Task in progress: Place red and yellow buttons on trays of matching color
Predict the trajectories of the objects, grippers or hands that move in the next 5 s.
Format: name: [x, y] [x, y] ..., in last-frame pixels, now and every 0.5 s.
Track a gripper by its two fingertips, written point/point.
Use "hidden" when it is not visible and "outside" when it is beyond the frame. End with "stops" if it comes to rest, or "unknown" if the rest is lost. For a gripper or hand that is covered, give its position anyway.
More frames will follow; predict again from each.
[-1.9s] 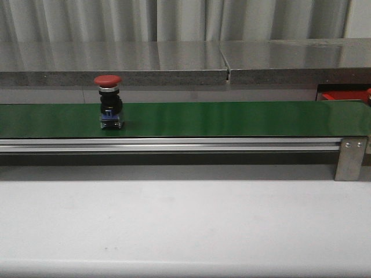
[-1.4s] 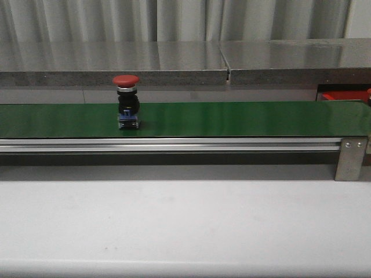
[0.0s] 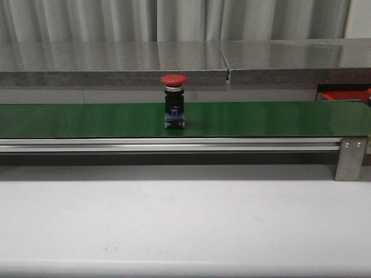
red push button: [174, 101] [192, 101] [209, 101] [226, 101] [240, 101] hidden hidden hidden hidden hidden hidden
robot's right gripper: outside [370, 9]/outside [290, 31]/[324, 37] [241, 78]/[268, 76] [232, 88]/[255, 84] [239, 75]/[253, 73] [341, 29]/[358, 30] outside outside outside outside

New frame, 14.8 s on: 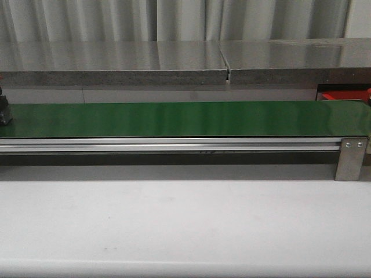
red push button: [2, 102] [15, 101] [28, 100] [42, 100] [58, 100] [73, 100] [90, 100] [106, 99] [122, 99] [140, 99] [155, 99]
yellow push button: hidden hidden hidden hidden hidden hidden hidden hidden hidden [6, 101] [19, 101]

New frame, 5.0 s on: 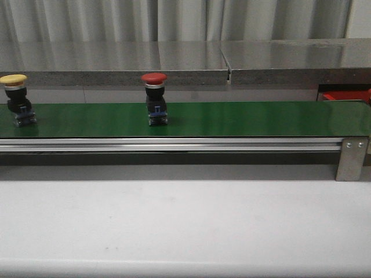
red push button: [155, 99] [173, 99] [188, 99] [203, 99] [225, 79] [246, 50] hidden hidden hidden hidden hidden
yellow push button: [19, 101] [34, 100] [50, 100] [67, 100] [83, 100] [99, 100] [116, 100] [133, 100] [150, 100] [166, 100] [181, 99]
robot's right gripper: outside [234, 6]/[265, 13] [193, 52]/[223, 54] [192, 72]/[221, 71] [199, 77]/[216, 77] [296, 9]/[314, 11] outside outside outside outside outside

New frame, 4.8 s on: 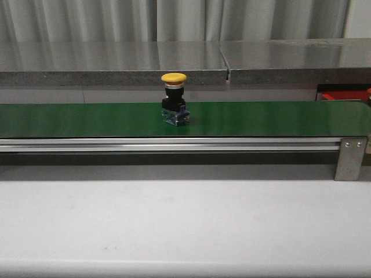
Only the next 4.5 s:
yellow push button: [175, 100] [191, 99] [210, 99] [227, 98] [244, 97] [257, 96] hidden hidden hidden hidden
robot's right gripper: outside outside [357, 32]/outside [281, 43]/[307, 47] [250, 73]/[271, 72] [250, 84]/[264, 83] [270, 39]/[287, 37] [362, 26]/outside outside outside

